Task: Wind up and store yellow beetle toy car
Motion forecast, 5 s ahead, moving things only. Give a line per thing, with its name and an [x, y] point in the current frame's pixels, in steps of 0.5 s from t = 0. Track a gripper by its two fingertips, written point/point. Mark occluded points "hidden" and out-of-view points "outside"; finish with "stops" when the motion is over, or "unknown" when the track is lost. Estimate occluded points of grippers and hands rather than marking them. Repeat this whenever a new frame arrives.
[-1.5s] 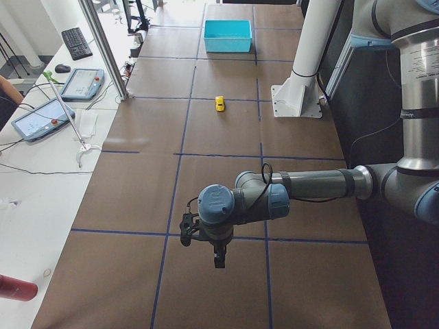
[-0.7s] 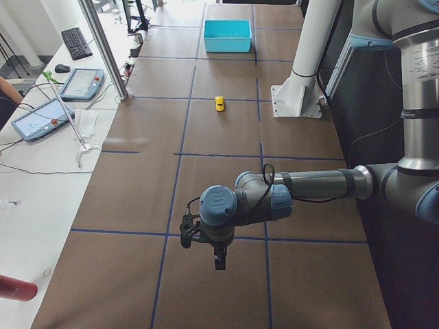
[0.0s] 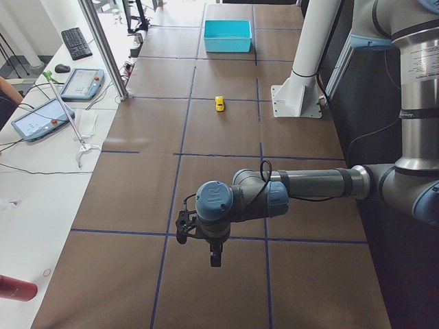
robot's left gripper: [217, 259]/[218, 231] [216, 259]/[217, 231] [195, 242]/[200, 216] [179, 202]/[191, 182] [180, 158]/[196, 145] [189, 118]/[207, 111] [206, 97]/[223, 94] [212, 91]/[228, 89] [215, 94]/[231, 94] [214, 98]/[229, 98] [212, 99]/[226, 99]

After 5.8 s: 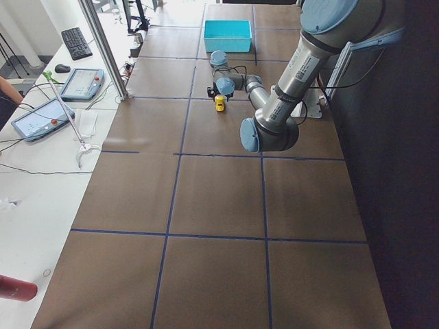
yellow beetle toy car: [219, 104] [219, 103] [220, 101] [222, 96] [224, 92] hidden hidden hidden hidden hidden hidden
robot's left gripper: [215, 100]/[227, 100] [215, 100]/[225, 101] [216, 98]/[223, 99] [219, 89]/[227, 89] [221, 88]/[228, 88] [222, 90]/[229, 90] [223, 93]/[230, 94] [223, 97]/[230, 97] [223, 100]/[231, 100] [223, 104]/[231, 104] [223, 107]/[230, 107]

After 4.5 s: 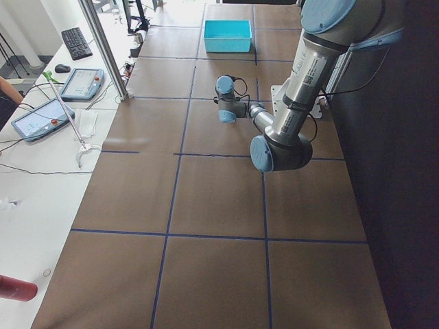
robot's left gripper: [223, 104]/[231, 104] [223, 107]/[230, 107] [223, 111]/[231, 111] [217, 114]/[233, 115] [213, 118]/[229, 118] [211, 129]/[228, 126] [207, 148]/[224, 140] [193, 184]/[207, 169] [194, 215]/[202, 193] [204, 222]/[209, 198] [208, 226]/[211, 201]
robot's right gripper: outside outside outside outside outside outside outside outside outside outside [222, 7]/[213, 6]

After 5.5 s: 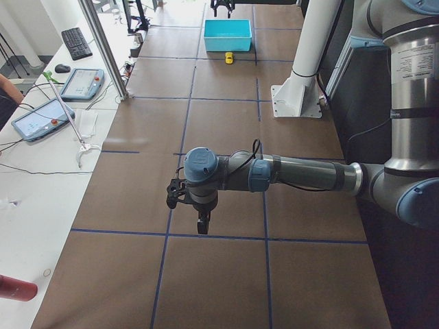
yellow beetle toy car: [229, 58] [229, 58] [229, 58] [229, 58] [229, 58] [229, 58] [229, 58] [229, 58] [229, 55] [228, 48] [227, 41]
robot's left gripper: [205, 229]/[209, 204] [208, 231]/[211, 206] [209, 232]/[211, 207] [210, 235]/[212, 210] [211, 237]/[212, 212] stops
robot's right gripper: [229, 20]/[217, 18] [236, 38]/[223, 36] [242, 47]/[229, 46] [241, 47]/[228, 47] [240, 50]/[227, 50] [238, 54]/[226, 54] [239, 55]/[226, 56] [240, 56]/[228, 57] [239, 57]/[228, 58] [234, 56]/[228, 56] [232, 45]/[226, 45]

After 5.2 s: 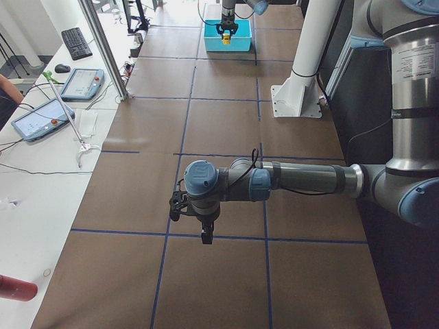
yellow beetle toy car: [226, 38] [227, 29] [228, 27] [229, 29] [229, 32] [228, 35] stops
robot's right gripper: [231, 40]/[225, 40] [231, 30]/[225, 30] [232, 27]/[226, 27] [233, 31]/[227, 31] [234, 33]/[228, 33] [233, 35]/[227, 36] [236, 35]/[226, 36] [235, 34]/[222, 35] [227, 24]/[215, 23] [222, 11]/[211, 8] outside

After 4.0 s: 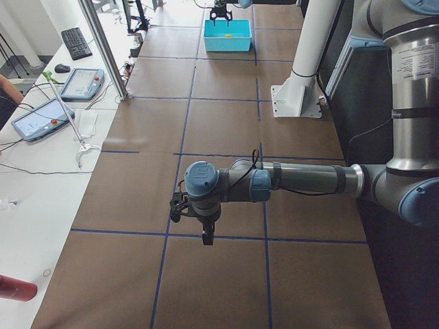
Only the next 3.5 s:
robot's right gripper: [227, 24]/[215, 23] [222, 11]/[211, 8] outside outside outside stops

